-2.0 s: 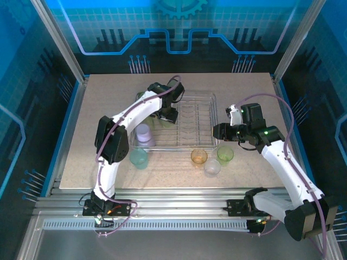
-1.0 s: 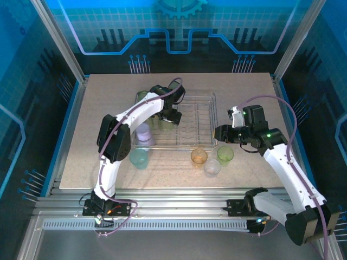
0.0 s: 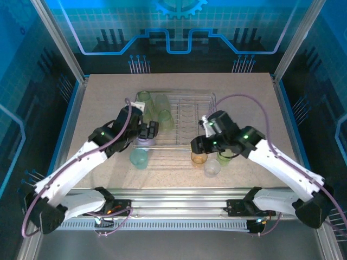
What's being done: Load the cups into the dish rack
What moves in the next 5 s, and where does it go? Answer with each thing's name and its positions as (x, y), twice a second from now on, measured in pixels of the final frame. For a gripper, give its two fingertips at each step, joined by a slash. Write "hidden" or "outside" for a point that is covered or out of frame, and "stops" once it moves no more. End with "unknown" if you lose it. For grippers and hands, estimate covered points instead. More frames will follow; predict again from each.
teal cup: (139, 159) (139, 159) (139, 159) (139, 159) (150, 162) (174, 142) (187, 127) (185, 125) (181, 126) (177, 124) (174, 120)
robot's left gripper: (134, 121)/(154, 125) (118, 132)/(140, 132) (98, 141)/(119, 135) (98, 142)/(118, 135) (103, 139)/(123, 134) (144, 130)/(158, 133) (167, 123)/(170, 132) (175, 126)/(176, 133) (177, 126)/(176, 133) (177, 127)/(177, 131) (164, 116)/(173, 118)
robot's right gripper: (193, 147)/(201, 145) (160, 158)/(169, 154) (145, 158)/(153, 155) (144, 157)/(149, 155) (157, 157)/(157, 157) (191, 136)/(191, 136) (203, 122)/(203, 122) (202, 121)/(202, 121) (194, 121)/(194, 121) (191, 123)/(193, 122) (223, 124)/(230, 126)

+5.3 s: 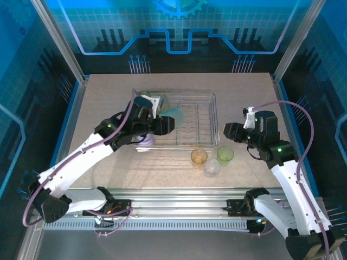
teal cup: (172, 118) (170, 127) (169, 133) (168, 135) stops
robot's left gripper: (162, 121)/(173, 122) (162, 129)/(174, 131) (161, 133)/(173, 136) (160, 134)/(171, 136) (159, 135)/(171, 137) (156, 136)/(175, 139) (156, 133)/(176, 136) (158, 125)/(178, 128) (154, 122)/(173, 126) (155, 123)/(174, 128) (157, 123)/(175, 129)
robot's right gripper: (226, 127)/(233, 128) (225, 130)/(233, 131) (224, 132)/(233, 133) (225, 132)/(233, 133) (224, 132)/(233, 133) (224, 132)/(233, 133) (224, 132)/(233, 133) (224, 132)/(233, 133) (224, 136)/(233, 137) (228, 145)/(237, 146) (228, 152)/(234, 153)

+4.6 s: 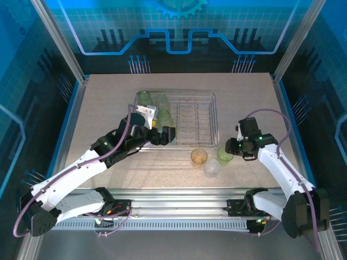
short green cup: (225, 155) (225, 155) (227, 151) (235, 147) (228, 121) (202, 132) (192, 135) (191, 135) (190, 135) (189, 136) (187, 133)
robot's left gripper: (155, 123)/(174, 128) (157, 124)/(175, 129) (158, 124)/(176, 129) (158, 126)/(175, 133) (176, 128)/(185, 139) (185, 131)/(189, 144) (188, 132)/(191, 144) (190, 134)/(191, 142) (189, 134)/(192, 140) (186, 135)/(192, 140) (181, 133)/(190, 137)
robot's right gripper: (228, 148)/(236, 150) (228, 151)/(233, 152) (231, 152)/(232, 152) (241, 148)/(242, 148) (237, 119)/(237, 119) (209, 126)/(209, 126) (198, 129)/(198, 129) (195, 131)/(195, 130) (199, 129)/(204, 126) (223, 131)/(231, 131) (218, 133)/(225, 134)

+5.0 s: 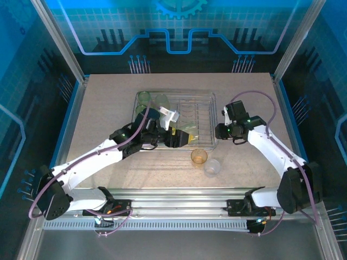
teal cup: hidden (166, 136) (163, 138) (153, 141) (146, 143) (144, 145) stops
short green cup: (187, 133) (185, 132) (182, 132) (179, 125) (177, 120) (178, 119) (180, 117) (181, 118) (181, 121) stops
amber cup: (199, 158) (199, 158) (198, 160) (196, 163) (195, 165) stops
wire dish rack: (174, 121) (173, 121) (171, 121) (162, 124) (156, 127) (154, 128) (152, 129) stops
lavender cup: (144, 135) (143, 135) (139, 135) (130, 138) (124, 140) hidden hidden hidden (120, 144) stops
tall green cup: (146, 102) (146, 102) (144, 101) (135, 104) (129, 106) (127, 108) (125, 109) stops
tall green cup: (144, 116) (144, 116) (141, 116) (131, 119) (125, 121) (123, 123) (122, 125) stops
pale frosted green cup: (163, 104) (162, 104) (160, 105) (151, 107) (145, 109) (143, 111) stops
green cup: (165, 120) hidden hidden hidden (147, 126) (145, 127) (143, 128) stops
robot's left gripper: (181, 134)/(190, 137) (176, 134)/(186, 137) (172, 133)/(183, 136) (170, 129)/(181, 130) (170, 128)/(182, 129) (170, 119)/(183, 122) (172, 116)/(181, 124) (180, 114)/(184, 125) (181, 119)/(183, 130) (181, 115)/(181, 129) (182, 114)/(182, 131)
robot's right gripper: (218, 133)/(225, 133) (214, 137)/(218, 136) (212, 140)/(214, 139) (204, 142)/(205, 141) (194, 146)/(195, 146) (193, 145)/(198, 143) (211, 143)/(217, 141) (217, 144)/(223, 143) stops

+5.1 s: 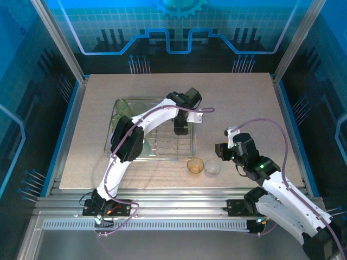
short green cup: (181, 123) (181, 123) (181, 122) (182, 122) (182, 121) (183, 120) (183, 120) (183, 120) (184, 120) (184, 118) (184, 115)
robot's left gripper: (181, 113)/(181, 131) (178, 103)/(183, 122) (122, 94)/(144, 99) (96, 119)/(117, 114) (93, 135)/(115, 131) (97, 137)/(118, 134) (101, 137)/(122, 136) (103, 138)/(124, 137) stops
robot's right gripper: (217, 145)/(224, 143) (212, 141)/(220, 139) (193, 136)/(201, 125) (177, 129)/(181, 115) (179, 128)/(180, 114) (178, 123)/(180, 109) (178, 124)/(181, 111) (179, 125)/(181, 114) (179, 124)/(181, 115) (179, 118)/(182, 110) (179, 114)/(183, 106)

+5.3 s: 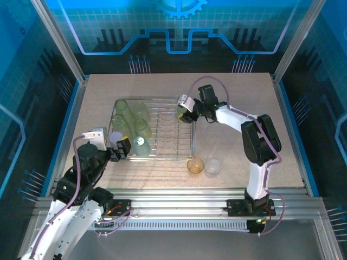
clear cup: (212, 168) (212, 168) (212, 168) (212, 168) (212, 168) (212, 168) (212, 168) (213, 166) (215, 164) (214, 149) (212, 129)
robot's left gripper: (105, 138)/(126, 138) (106, 138)/(127, 138) (107, 138)/(128, 139) (113, 140)/(132, 140) (120, 139)/(138, 139) (121, 136)/(139, 137) (122, 136)/(140, 136) (122, 136)/(140, 136) (122, 136)/(140, 136) (128, 137)/(145, 137) (165, 131)/(175, 136)
robot's right gripper: (179, 116)/(183, 107) (180, 118)/(184, 106) (178, 117)/(182, 104) (191, 112)/(206, 102) (212, 138)/(231, 134) (218, 155)/(233, 154) (218, 163)/(229, 162) (219, 165)/(227, 164) (220, 165)/(223, 164) (227, 149)/(227, 149) (214, 120)/(214, 120)

